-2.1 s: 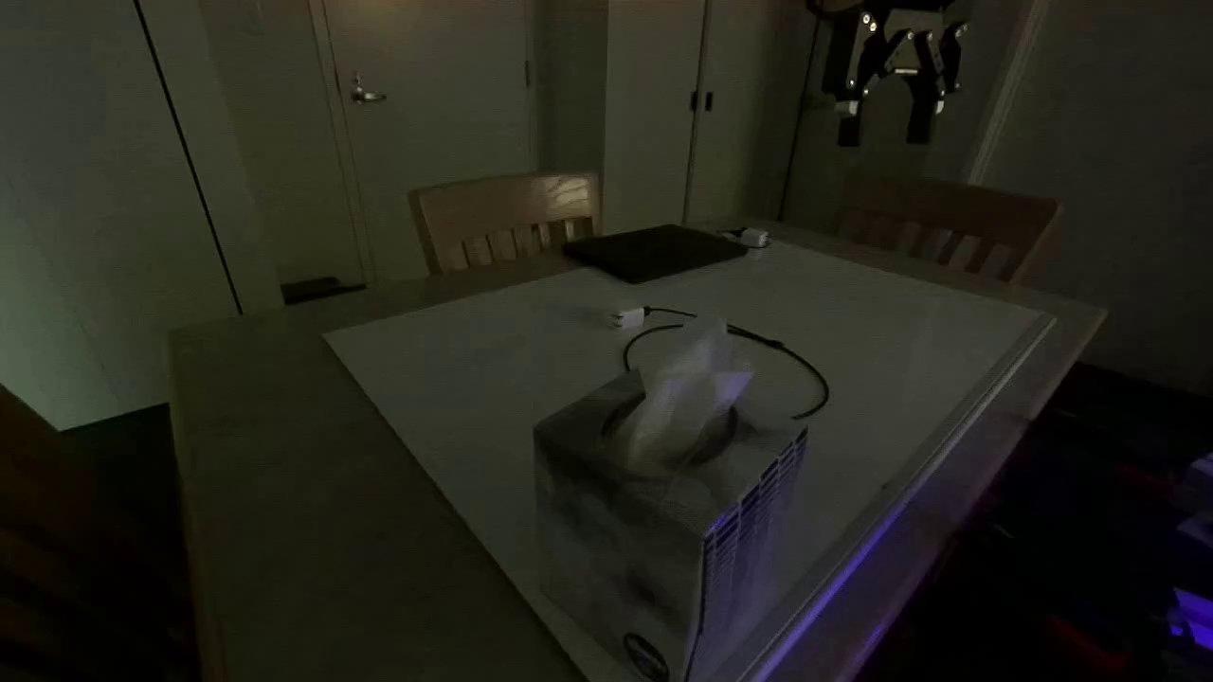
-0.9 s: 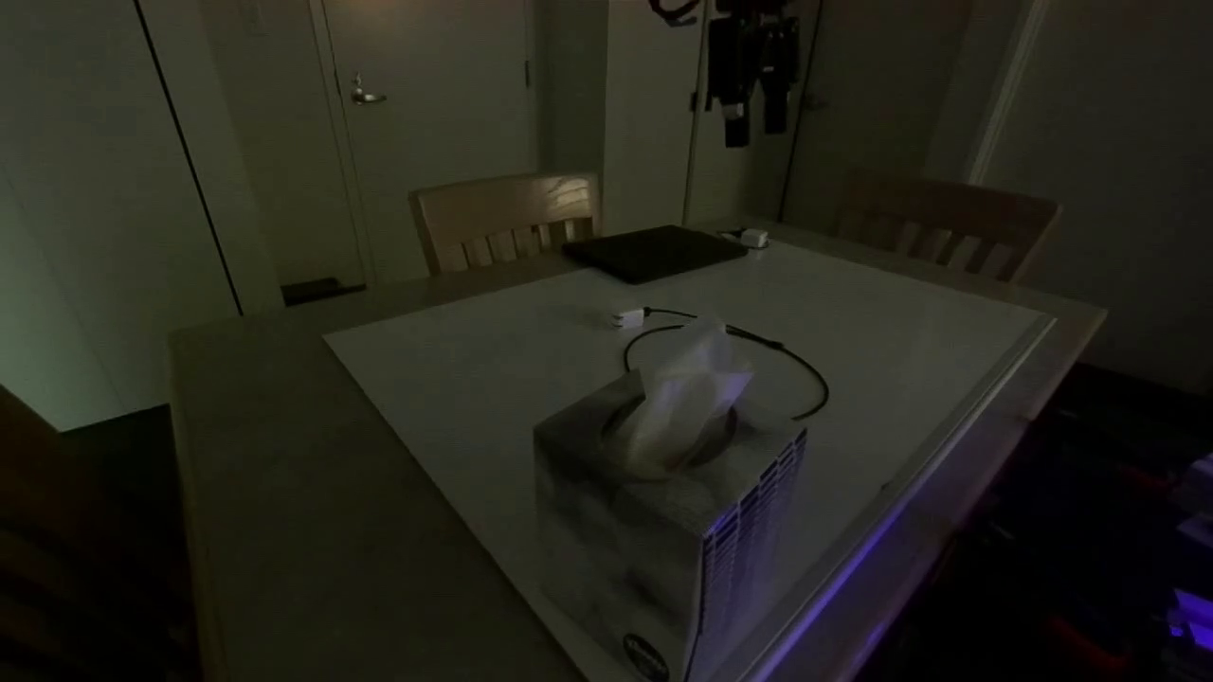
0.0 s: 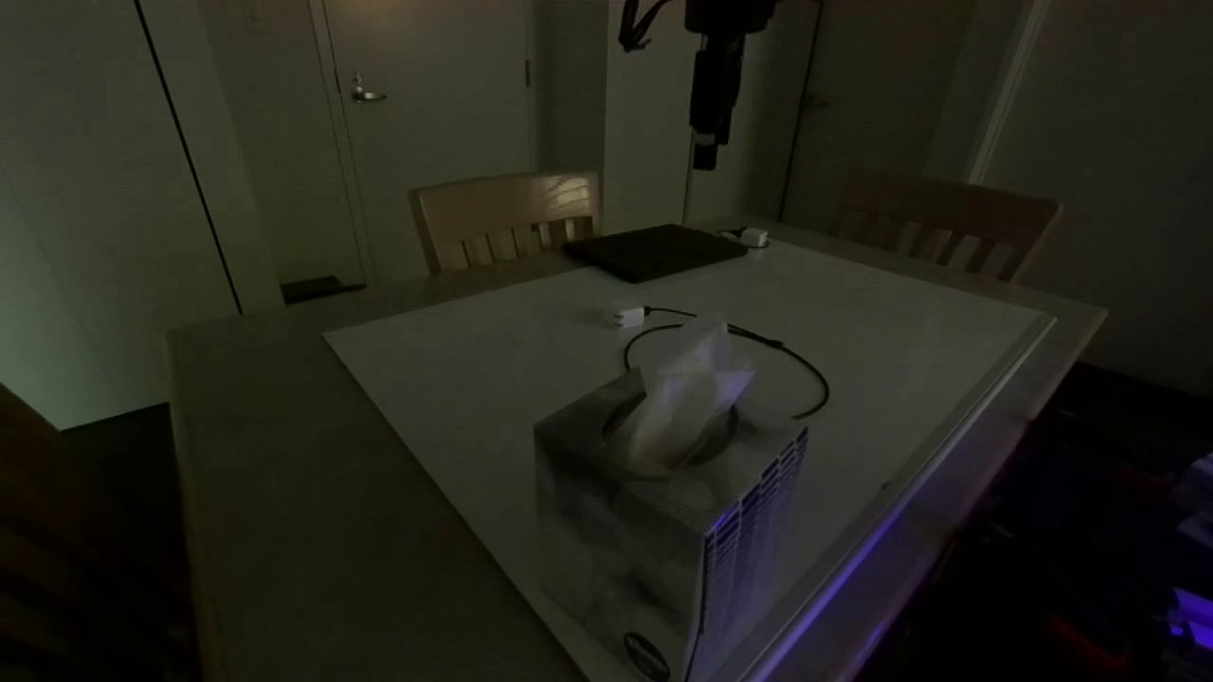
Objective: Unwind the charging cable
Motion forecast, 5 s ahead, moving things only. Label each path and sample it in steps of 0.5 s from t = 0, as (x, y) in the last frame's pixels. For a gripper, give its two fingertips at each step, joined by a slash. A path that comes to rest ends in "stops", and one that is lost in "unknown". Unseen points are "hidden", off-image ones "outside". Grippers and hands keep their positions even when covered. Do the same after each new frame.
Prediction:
gripper: (716, 142)/(705, 165) (681, 193)/(695, 225) (674, 230)/(697, 265) (673, 226)/(695, 261) (661, 249)/(685, 284) (637, 277)/(667, 312) (620, 272)/(648, 310) (608, 279)/(640, 313) (609, 289)/(640, 321) (611, 303)/(642, 335) (611, 313)/(630, 332)

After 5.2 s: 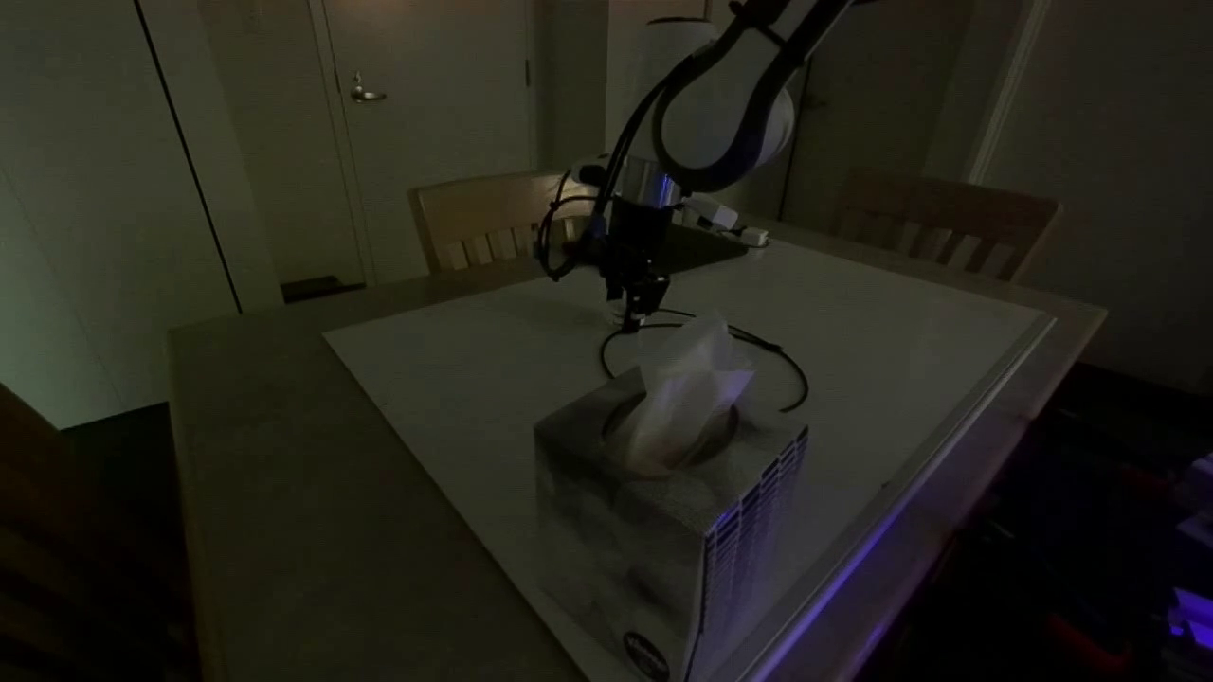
black charging cable with white plug: (701, 358) (706, 358) (712, 358) (720, 357) (729, 357) (732, 358) (737, 359) stops
gripper: (612, 314)/(629, 332) (621, 317)/(638, 333) (627, 315)/(645, 330) (656, 297)/(665, 314) (705, 291)/(707, 307) (705, 292)/(706, 309) (739, 288)/(729, 302) (780, 293)/(759, 302) (809, 300)/(782, 302) (814, 299)/(786, 300) (848, 296)/(817, 295)

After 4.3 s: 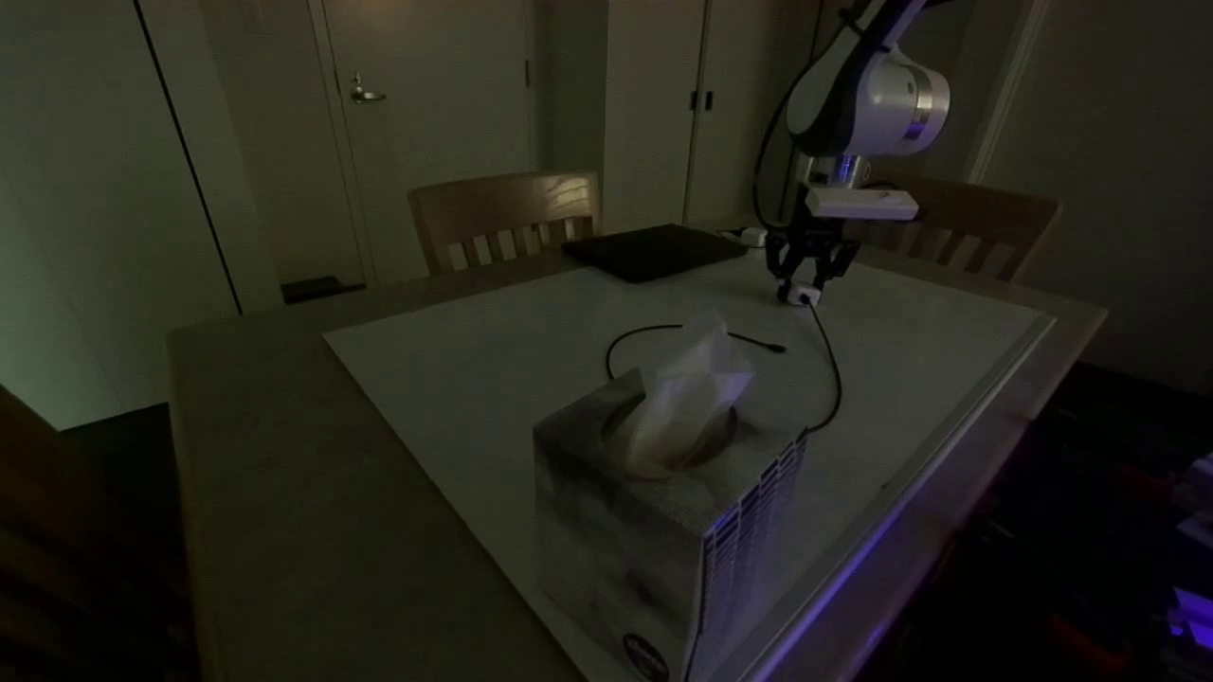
gripper: (812, 300)/(784, 300) (836, 297)/(805, 297) (871, 293)/(840, 292) (889, 291)/(858, 289) (902, 290)/(848, 287) (900, 279)/(839, 278) (873, 281)/(814, 286) (862, 297)/(807, 309) (847, 302)/(795, 316) (795, 329)/(746, 356) (775, 341)/(727, 369)

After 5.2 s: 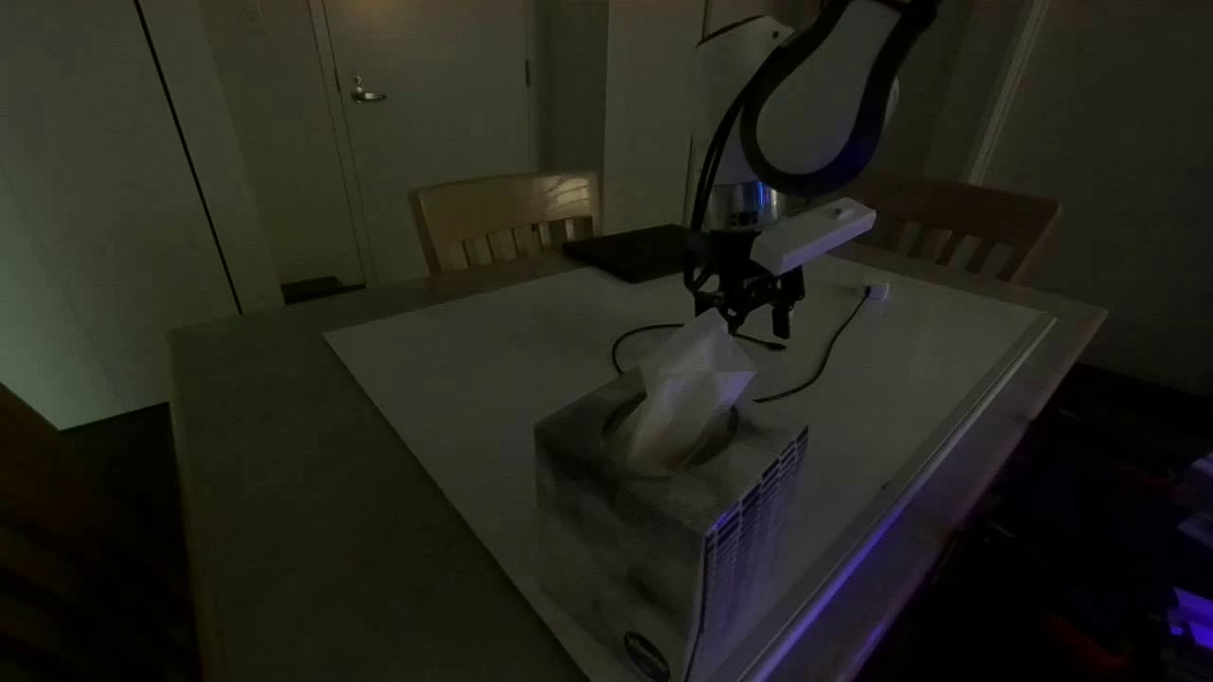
gripper: (777, 337)/(729, 366) (763, 299)/(731, 329) (765, 304)/(742, 325) (765, 306)/(742, 329) (760, 317)/(737, 340) (760, 331)/(737, 356) (757, 334)/(737, 356) (744, 345)/(737, 354) (737, 345)/(737, 346) (721, 333)/(721, 334) (709, 332)/(710, 334)

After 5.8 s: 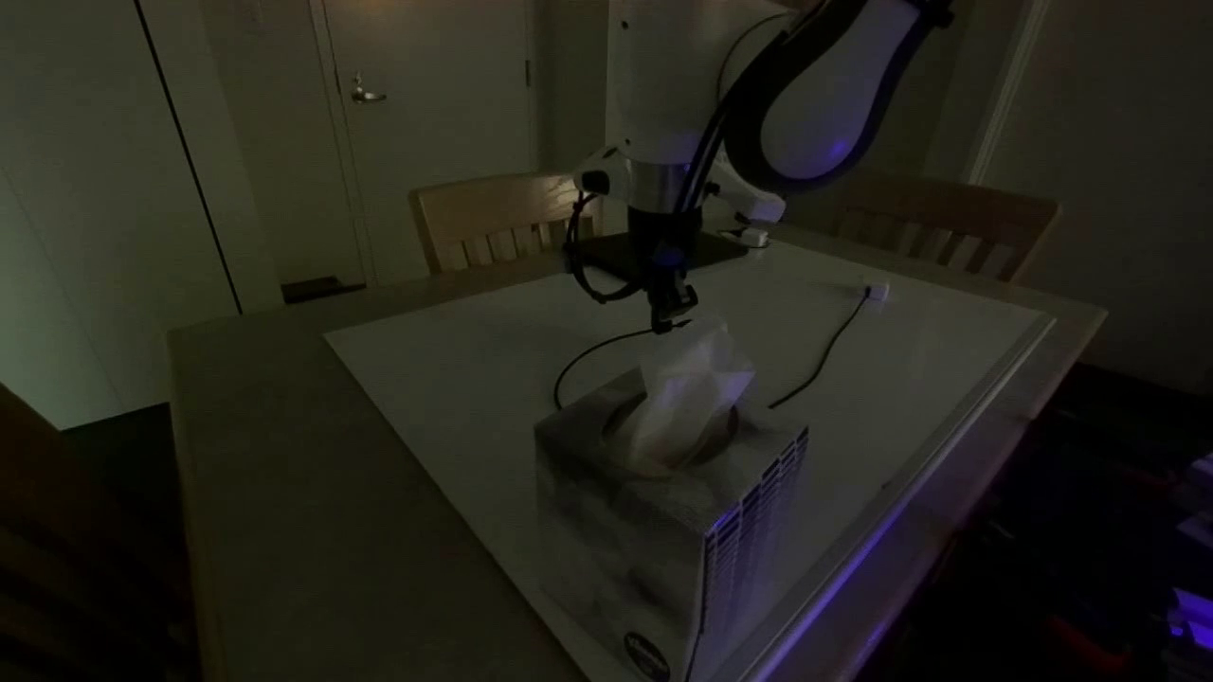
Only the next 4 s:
black charging cable with white plug: (716, 371) (707, 375) (698, 378) (690, 382) (680, 387) (672, 392) (662, 401) (654, 408) (654, 409)
gripper: (658, 329)/(659, 330) (629, 325)/(630, 327) (585, 315)/(587, 317) (575, 318)/(577, 319) (500, 332)/(503, 332) (471, 345)/(474, 345) (419, 367)/(422, 367) (416, 382)/(419, 382) (393, 351)/(445, 353)

